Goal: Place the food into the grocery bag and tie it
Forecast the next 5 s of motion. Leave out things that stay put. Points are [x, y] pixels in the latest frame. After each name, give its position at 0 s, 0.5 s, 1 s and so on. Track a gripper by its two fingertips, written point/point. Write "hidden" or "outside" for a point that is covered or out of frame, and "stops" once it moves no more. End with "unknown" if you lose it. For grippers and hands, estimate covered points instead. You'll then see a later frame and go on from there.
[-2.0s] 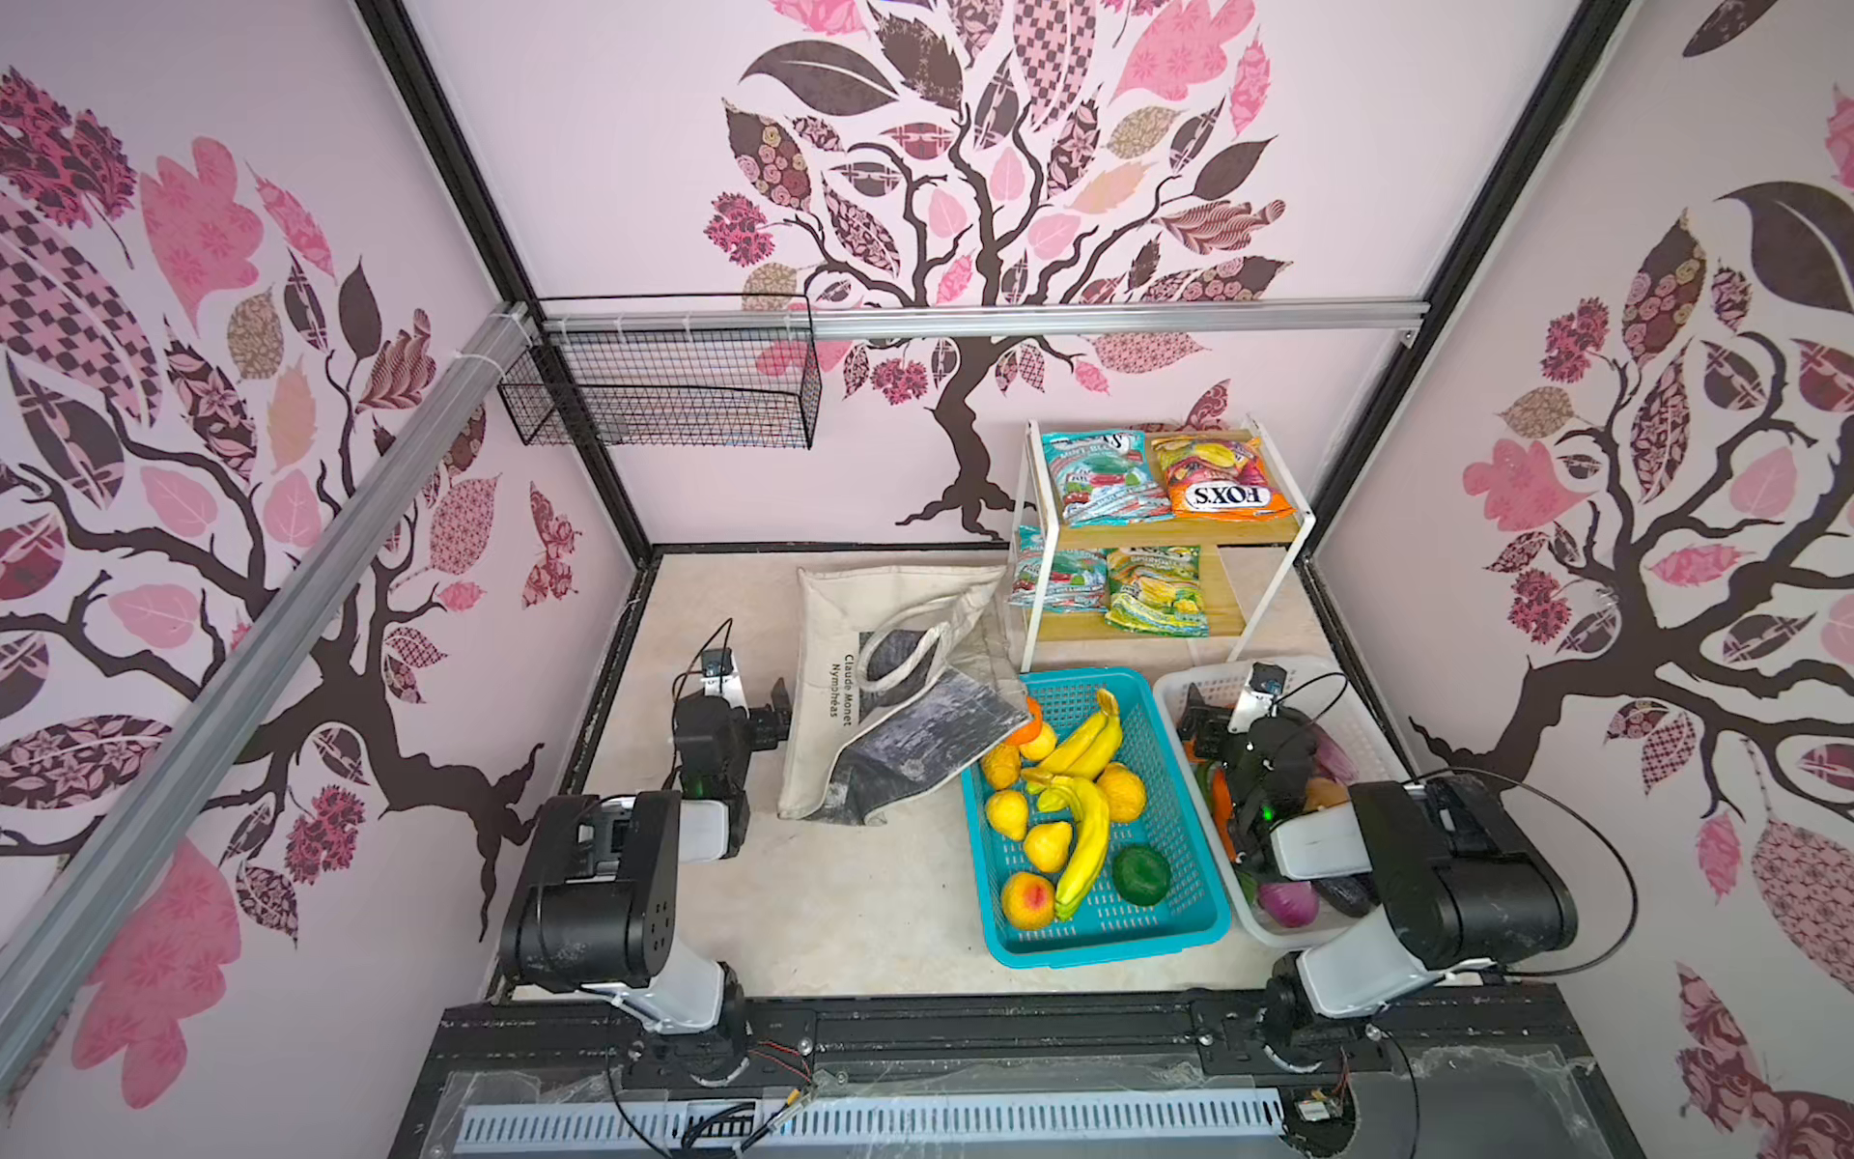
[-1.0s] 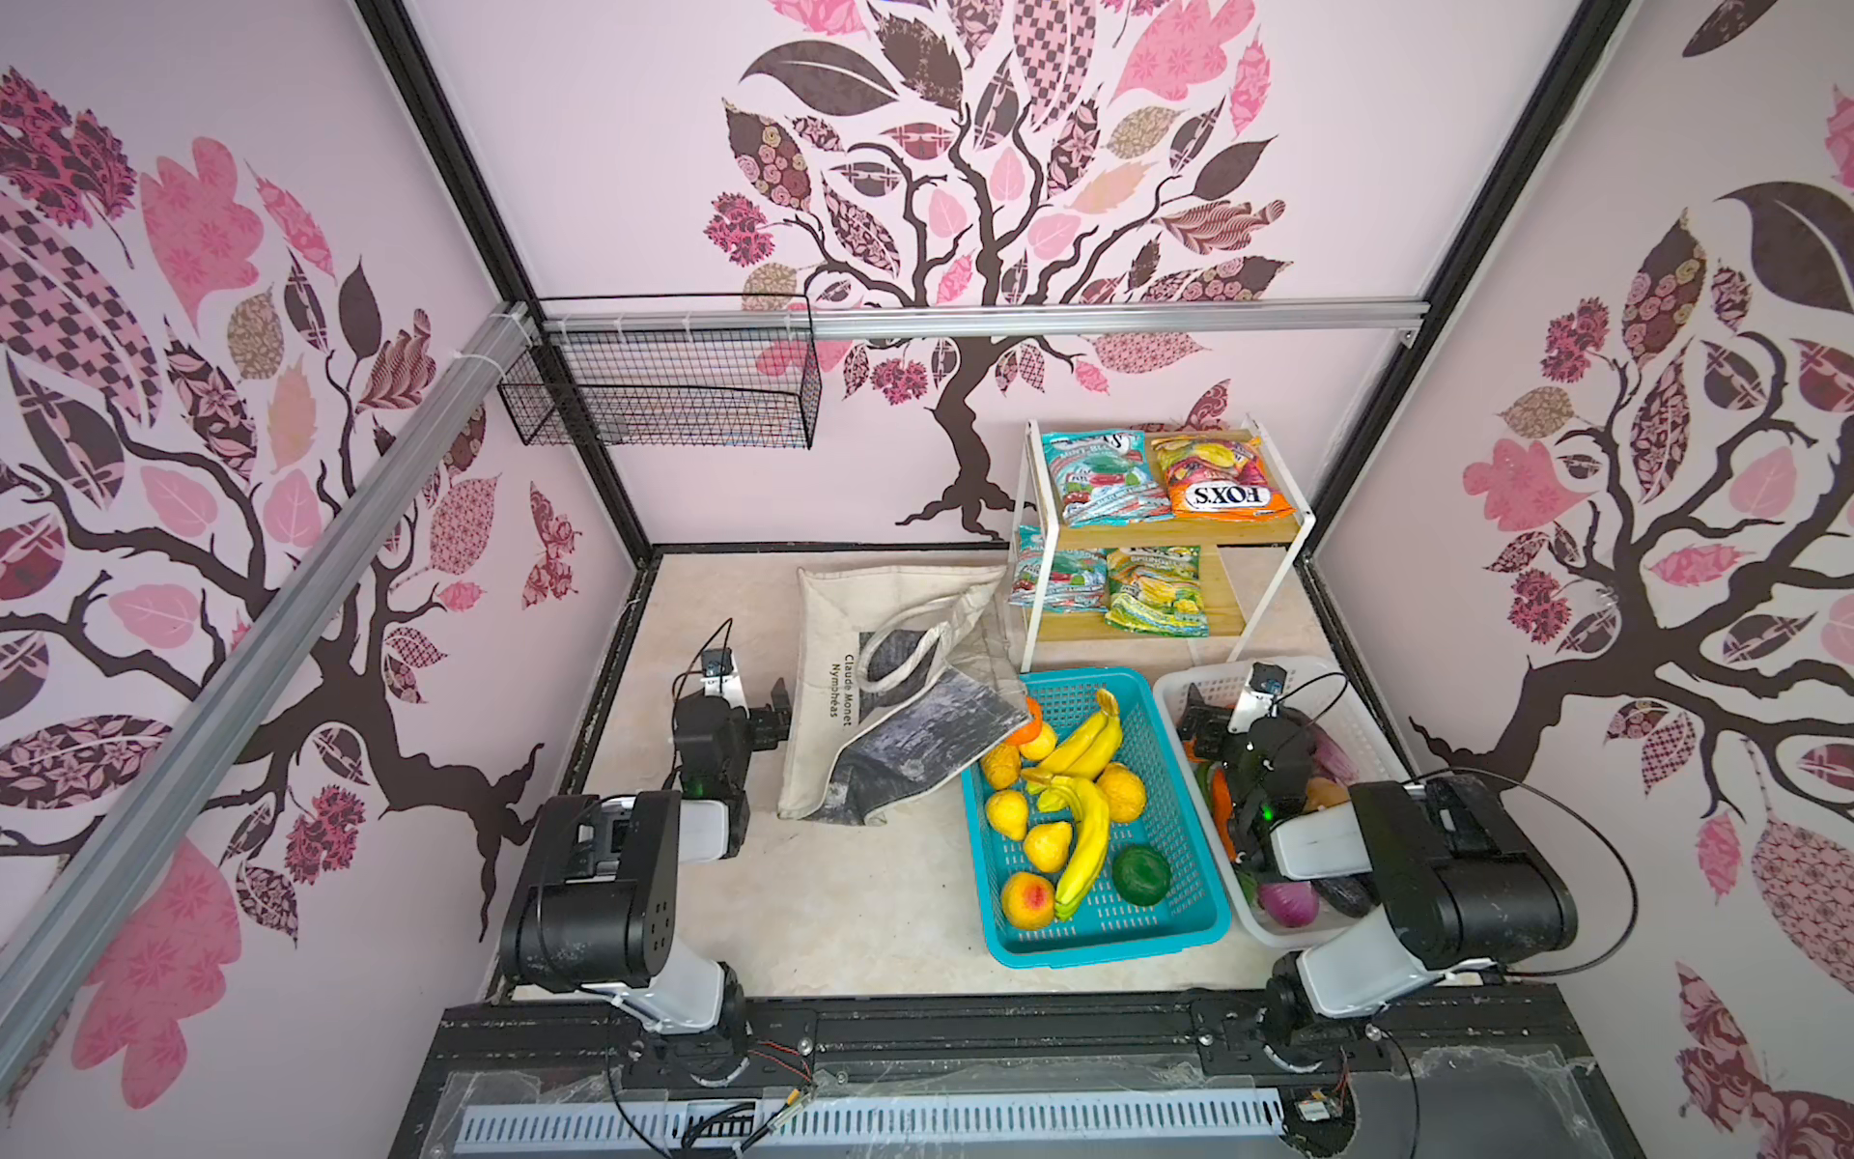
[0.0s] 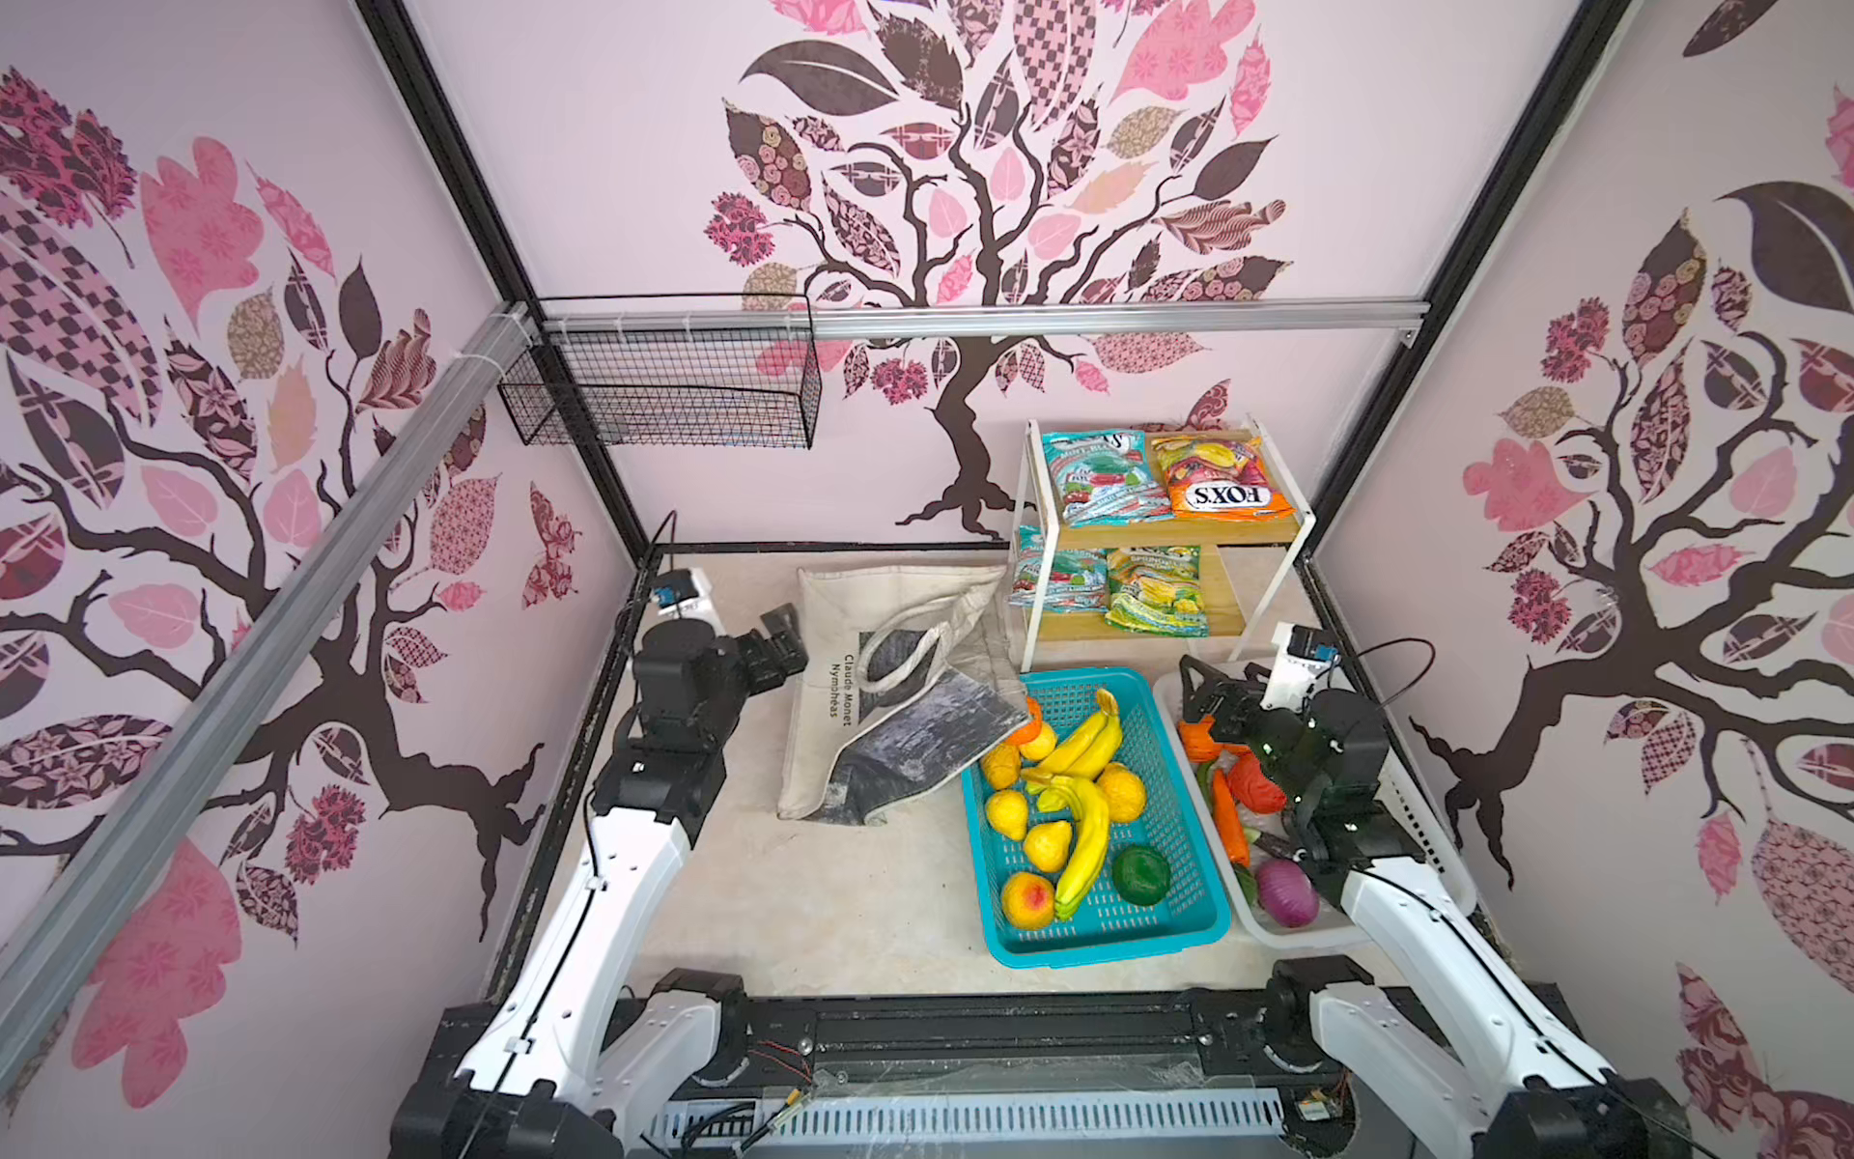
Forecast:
cream canvas tote bag: [898, 693] [898, 693] [898, 693] [886, 695] [855, 702] [845, 704] [831, 716] [832, 719] [835, 724] [845, 712] [849, 701]
robot's left gripper: [718, 635]/[788, 610] [856, 619]/[931, 628] [913, 636]/[986, 656] [945, 662]/[948, 663] [823, 591]/[827, 590] [800, 676]/[803, 674] [771, 678]/[775, 676] [775, 690]/[778, 688] [779, 696]/[781, 694] [722, 734]/[791, 704] [755, 689]/[765, 687]
robot's right gripper: [1183, 659]/[1245, 667] [1145, 694]/[1200, 697] [1143, 703]/[1198, 707] [1146, 704]/[1200, 707] [1119, 715]/[1168, 715] [956, 727]/[1003, 724] [925, 709]/[968, 722] [954, 687]/[988, 712] [918, 714]/[932, 723] [916, 667]/[918, 667] [921, 703]/[923, 702]

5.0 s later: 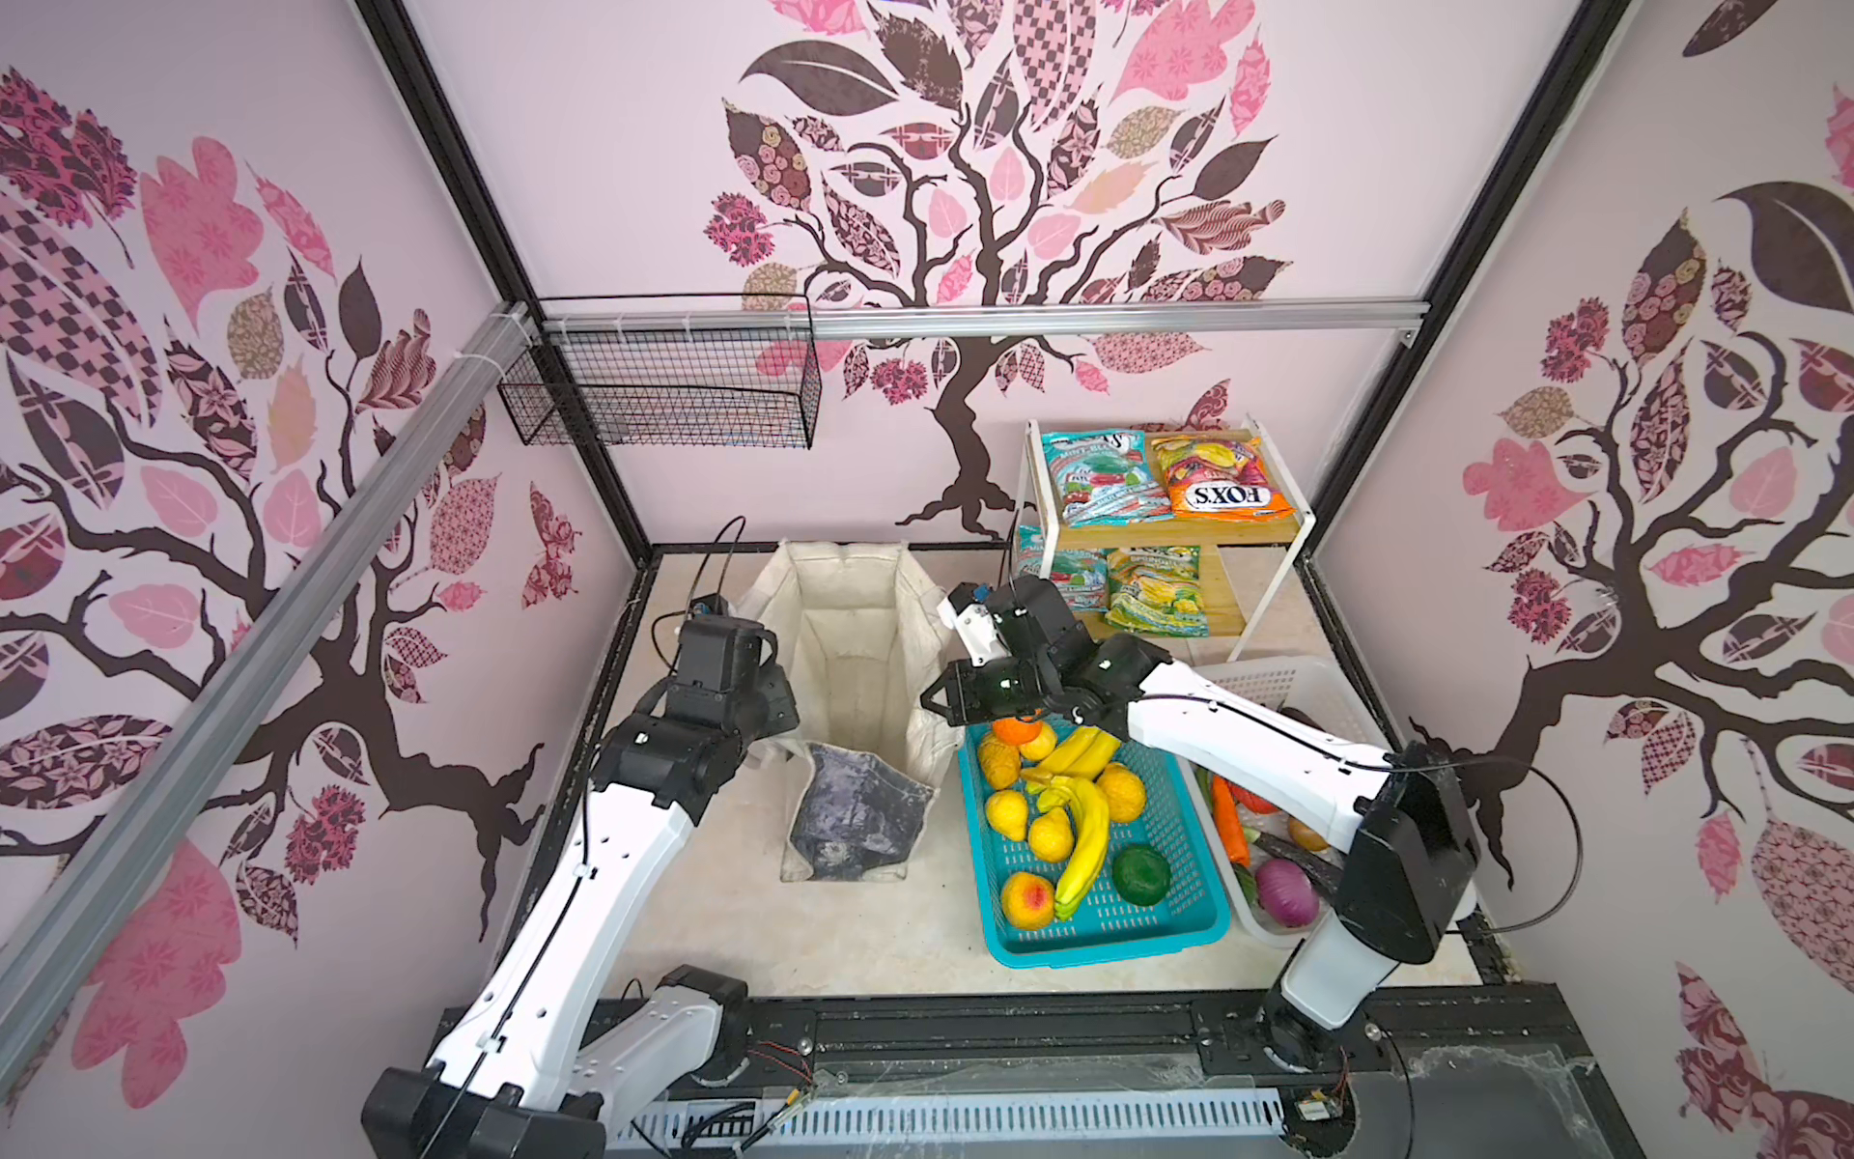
robot's left gripper: [755, 689]/[765, 687] [696, 743]/[735, 730] [680, 713]/[748, 689] [679, 714]/[682, 713] [710, 713]/[712, 712] [736, 714]/[741, 712] [721, 719]/[746, 711] [735, 715]/[737, 715] stops
robot's right gripper: [921, 703]/[923, 702] [960, 721]/[961, 720] [955, 726]/[957, 726] [977, 725]/[979, 725] [980, 729]/[983, 729] [963, 725]/[1001, 725] [988, 705]/[1051, 699] [1077, 725]/[1145, 725] [1081, 794]/[1149, 792] [1072, 825]/[1137, 821] [1071, 829]/[1114, 827]

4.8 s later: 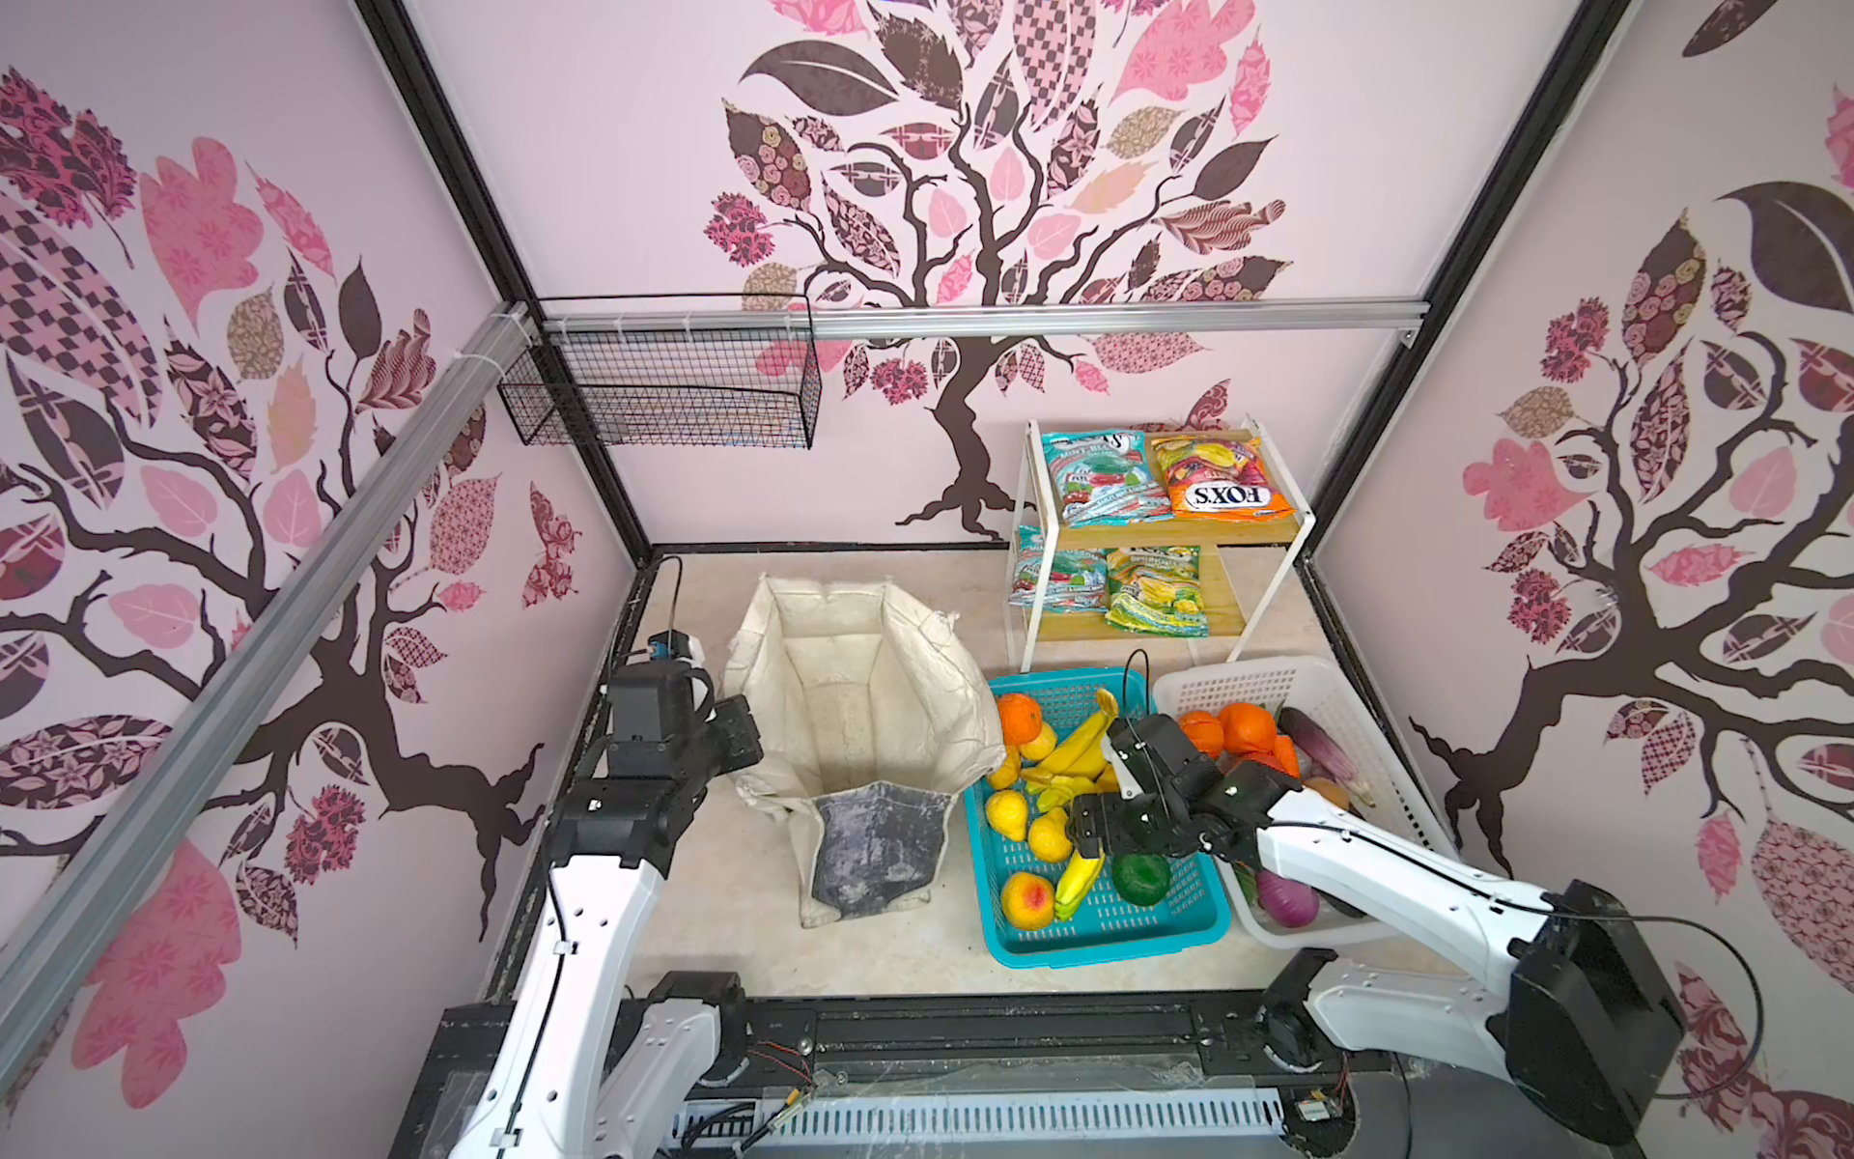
bright yellow banana bunch: [1081, 837] [1083, 842] [1090, 825] [1104, 779] [1089, 722] [1004, 718] [911, 728] [837, 738] [833, 749] [844, 753] [856, 756]
robot's right gripper: [1067, 833]/[1128, 830] [1077, 825]/[1105, 825] [1086, 808]/[1107, 808] [1109, 776]/[1131, 775] [1100, 697]/[1120, 697] [976, 654]/[995, 652] [898, 680]/[918, 679] [842, 738]/[863, 737] [848, 756]/[869, 754] [852, 766]/[885, 762] [844, 763]/[900, 756]

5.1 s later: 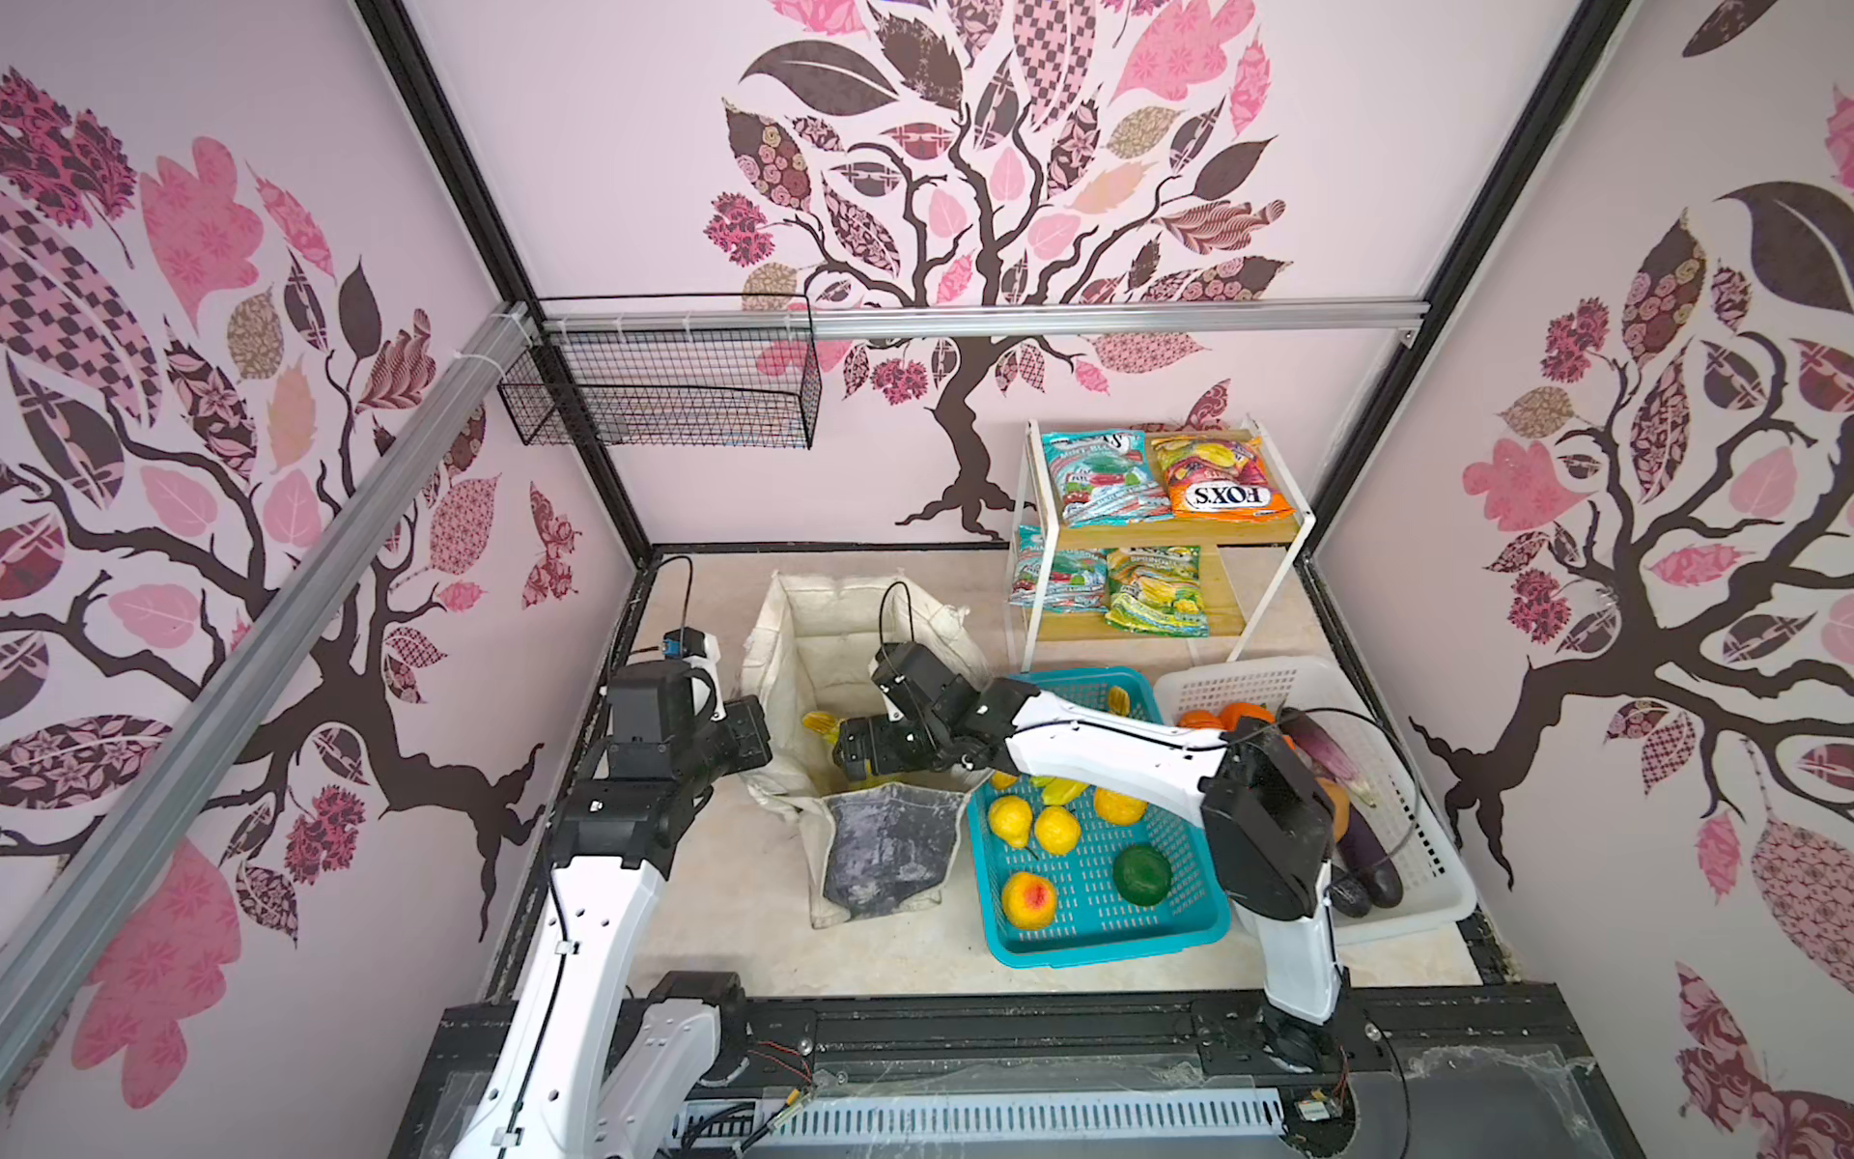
orange: hidden hidden [1017, 719] [1017, 719] [1017, 719] [1021, 719] [1027, 721] [1049, 701] [1063, 675] [930, 687] [887, 744]
robot's right gripper: [837, 753]/[901, 745] [887, 707]/[953, 695] [1065, 659]/[1132, 654] [1044, 711]/[1103, 703] [1008, 726]/[1064, 717] [989, 723]/[1043, 715] [997, 719]/[1038, 715] [1025, 700]/[1067, 697] [1036, 675]/[1075, 672] [905, 694]/[945, 676] [855, 764]/[892, 744]

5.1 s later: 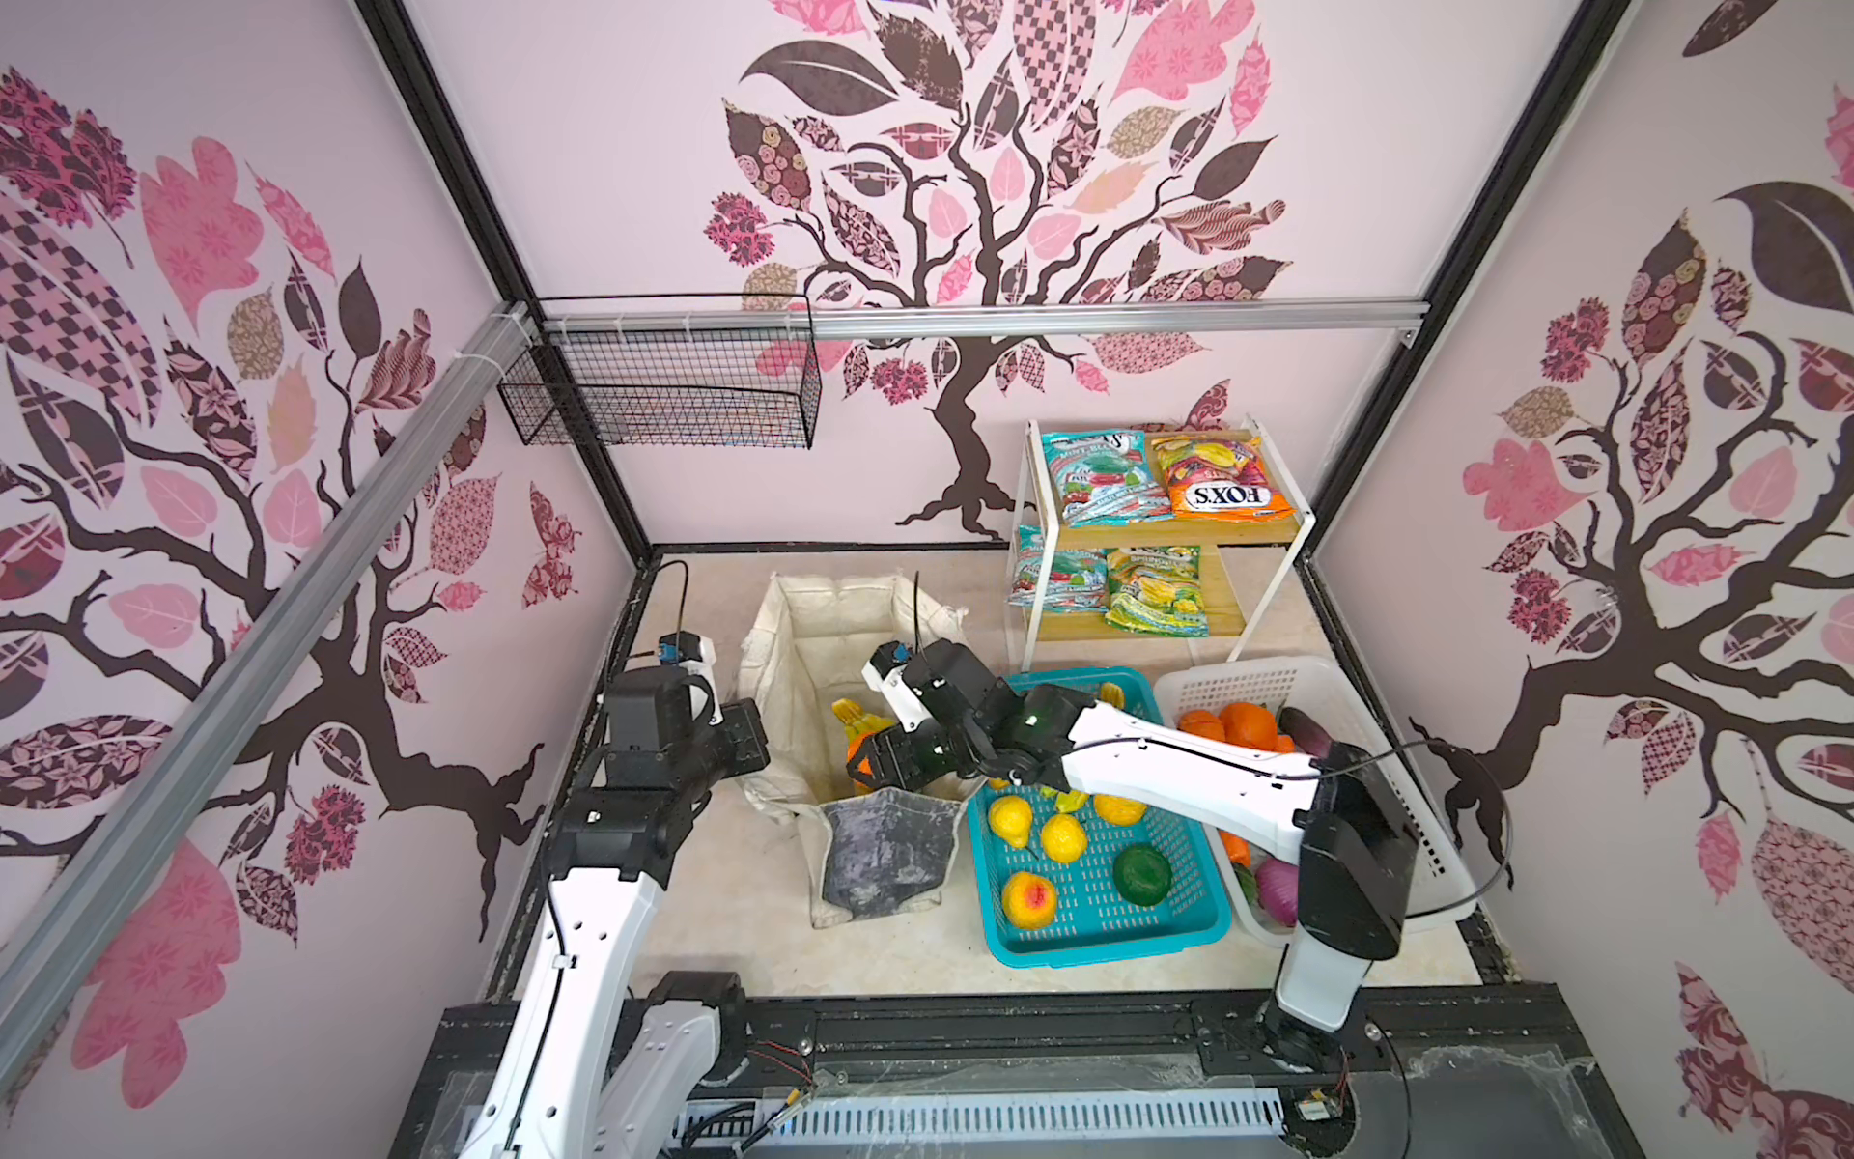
robot's right gripper: [850, 770]/[888, 751] [848, 797]/[887, 779] [837, 803]/[892, 780] [848, 767]/[912, 744] [934, 724]/[1000, 703] [1055, 737]/[1118, 708] [1063, 772]/[1128, 755] [1054, 811]/[1119, 797] [1040, 836]/[1101, 823] [1039, 853]/[1094, 842] [1037, 851]/[1083, 840]

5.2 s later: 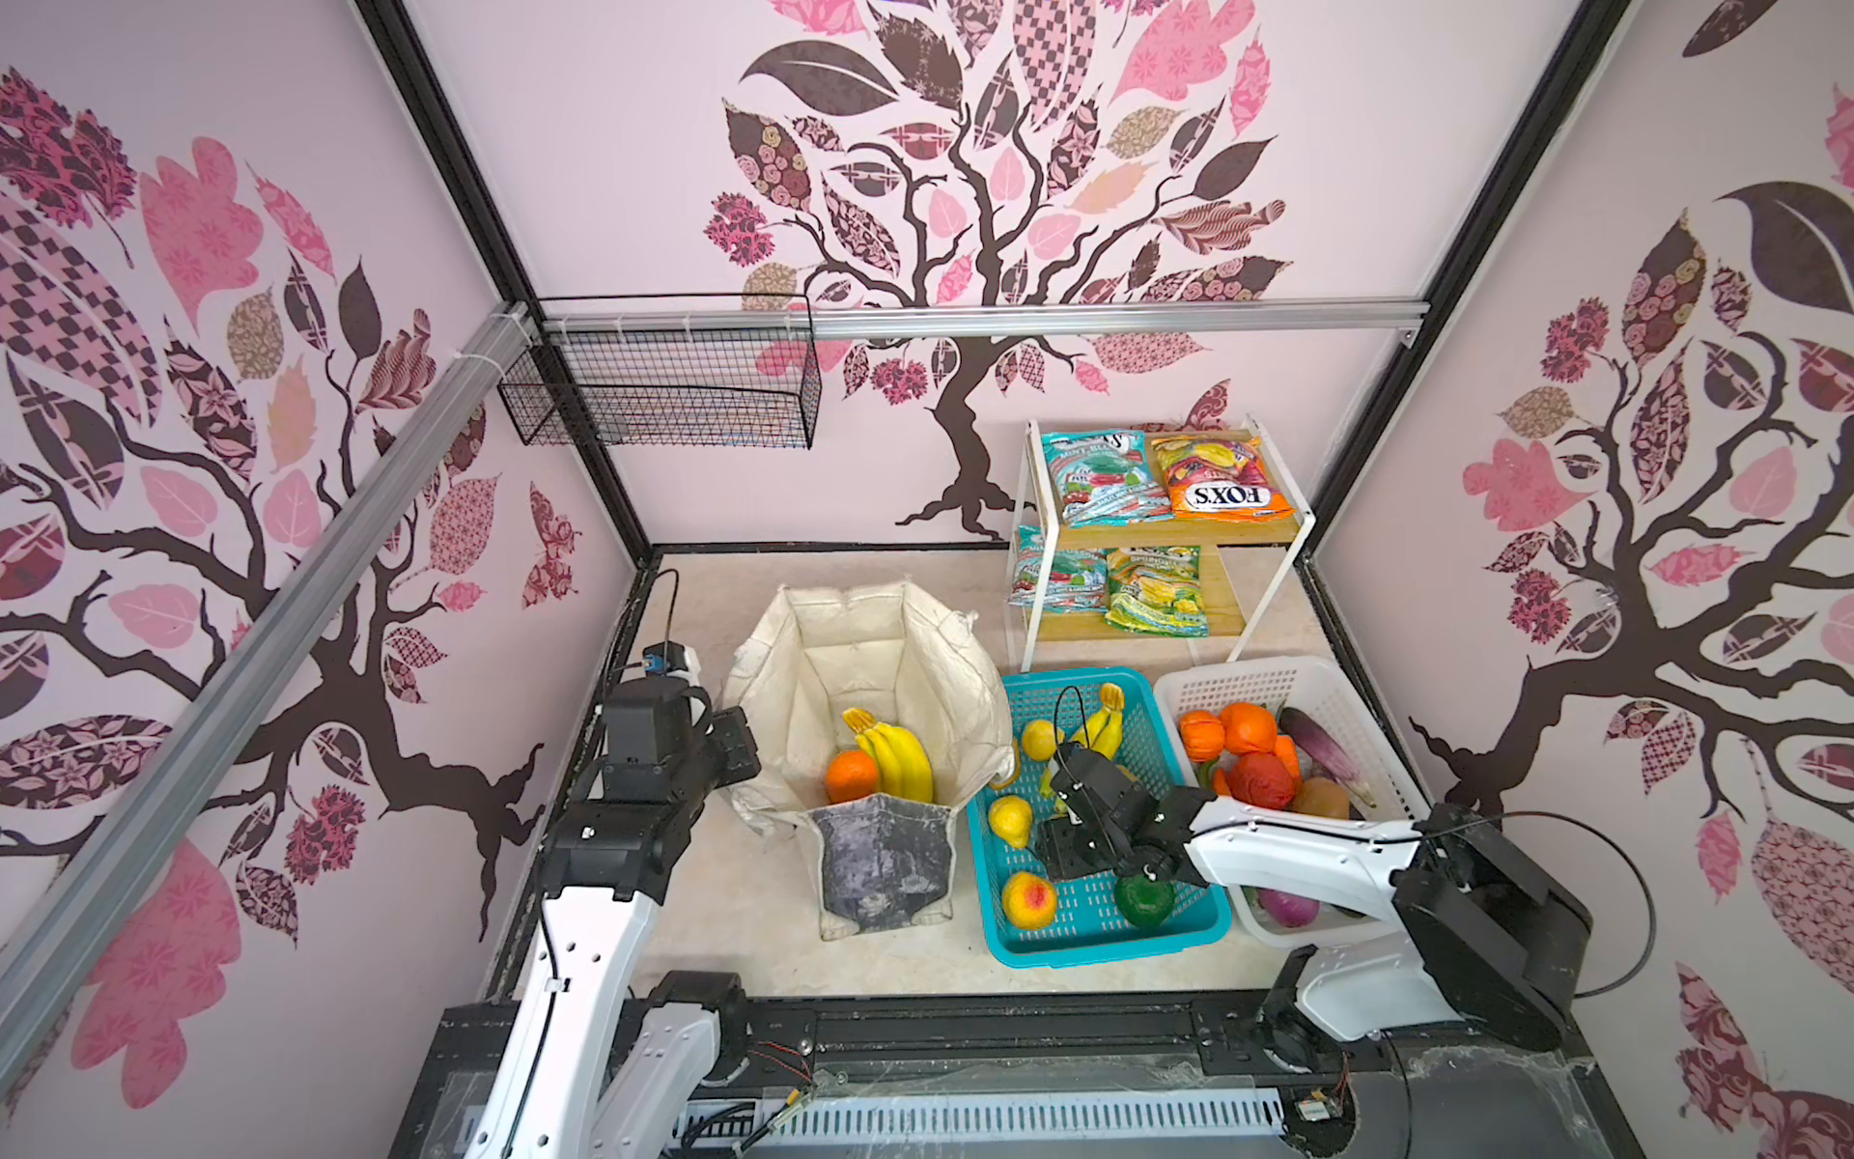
yellow lemon: [1060, 843] [1066, 831] [1073, 812] [1083, 779] [1034, 698] [927, 733] [866, 762] hidden hidden hidden hidden
robot's right gripper: [1036, 852]/[1079, 842] [1039, 846]/[1076, 838] [1053, 826]/[1089, 817] [1058, 782]/[1095, 770] [1008, 717]/[1044, 699] [886, 727]/[919, 705] [846, 804]/[876, 777] [853, 836]/[881, 812] [846, 838]/[885, 807] [854, 811]/[909, 768] [894, 705]/[958, 670]

